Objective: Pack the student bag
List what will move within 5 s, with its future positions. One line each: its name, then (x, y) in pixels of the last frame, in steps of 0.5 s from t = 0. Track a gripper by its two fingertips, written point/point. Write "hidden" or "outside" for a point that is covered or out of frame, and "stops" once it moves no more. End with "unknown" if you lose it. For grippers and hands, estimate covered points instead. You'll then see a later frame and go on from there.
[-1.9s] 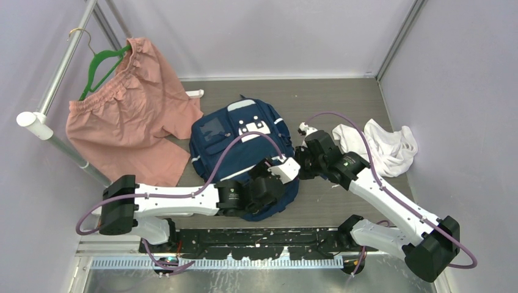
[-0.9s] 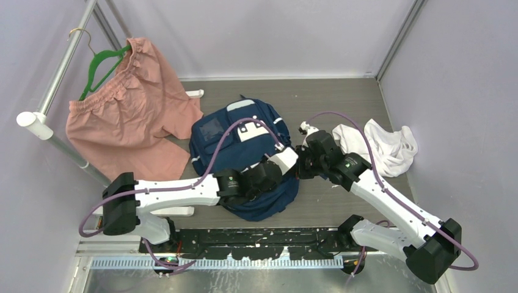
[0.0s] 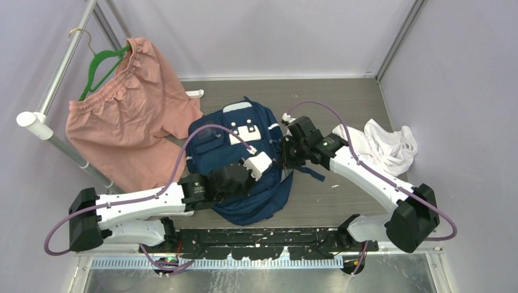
navy blue backpack: (240, 161) (243, 153) (243, 150) (243, 150) (243, 150) (243, 149) (245, 149) (251, 152) stops
robot's left gripper: (258, 177)/(258, 177) (254, 177)/(261, 187) (241, 167)/(253, 175) (189, 192)/(207, 190) (203, 190)/(216, 190) (210, 185)/(216, 185) (221, 191)/(221, 191) (252, 205)/(257, 206) (253, 207)/(262, 211) (226, 216)/(237, 213) (229, 208)/(241, 200)
robot's right gripper: (279, 166)/(279, 166) (282, 155)/(282, 155) (295, 137)/(316, 142) (292, 169)/(309, 174) (288, 167)/(305, 173) (288, 166)/(305, 173) (289, 165)/(306, 172) (290, 165)/(308, 172) (308, 151)/(330, 156) (306, 156)/(328, 160) (303, 158)/(325, 162)

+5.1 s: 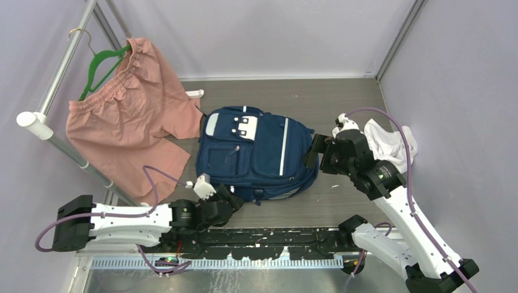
navy blue backpack: (254, 154) (254, 154) (253, 152) (254, 150) (253, 150) (252, 151) (252, 149) (265, 144) (268, 138) stops
robot's left gripper: (231, 206)/(243, 199) (233, 197)/(239, 192) (231, 190)/(231, 189) (232, 186)/(233, 186) (232, 186)/(232, 185) (224, 183)/(225, 183) (209, 176)/(209, 175) (227, 158)/(228, 157) (215, 140)/(229, 131) (218, 174)/(228, 166) (231, 183)/(239, 174)
robot's right gripper: (303, 159)/(324, 163) (270, 198)/(290, 187) (253, 203)/(272, 195) (246, 197)/(261, 195) (247, 195)/(257, 194) (264, 193)/(264, 193) (295, 191)/(295, 191) (301, 191)/(301, 191) (259, 192)/(259, 192) (245, 189)/(245, 189) (246, 189)/(246, 189)

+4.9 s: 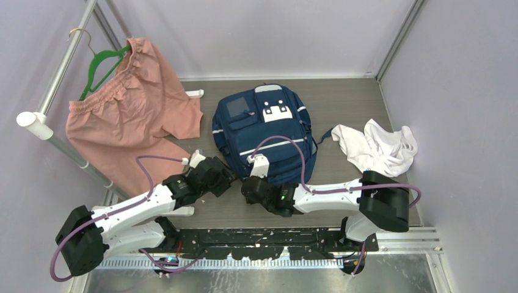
navy blue backpack: (265, 136) (265, 136) (263, 138) (251, 141) (246, 143) (246, 143) (246, 143) (245, 142) (241, 149) (240, 154) (252, 152)
robot's left gripper: (230, 184)/(238, 175) (239, 175)/(241, 173) (232, 167)/(232, 167) (204, 166)/(207, 163) (215, 172)/(227, 166) (231, 188)/(242, 180) (236, 190)/(241, 185) (232, 183)/(232, 183) (207, 182)/(207, 182) (195, 186)/(196, 186) (186, 184)/(187, 184)
robot's right gripper: (246, 189)/(246, 189) (248, 189)/(248, 188) (261, 187)/(261, 187) (269, 187)/(269, 187) (269, 190)/(269, 190) (269, 189)/(269, 189) (269, 189)/(269, 189) (267, 189)/(267, 189) (270, 187)/(270, 187) (282, 177)/(283, 177) (299, 163)/(299, 163)

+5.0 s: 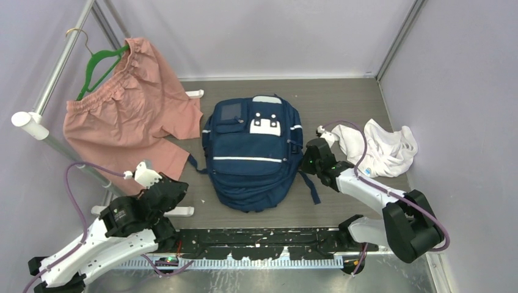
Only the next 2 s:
navy blue backpack: (253, 151) (261, 155) (262, 158) (261, 158) (255, 150)
robot's left gripper: (186, 184)/(186, 184) (223, 182)/(227, 180) (223, 197)/(241, 191) (223, 195)/(228, 192) (209, 178)/(209, 177)
robot's right gripper: (300, 163)/(300, 163) (303, 169)/(303, 169) (297, 178)/(298, 178) (297, 178)/(297, 178) (299, 169)/(299, 169)

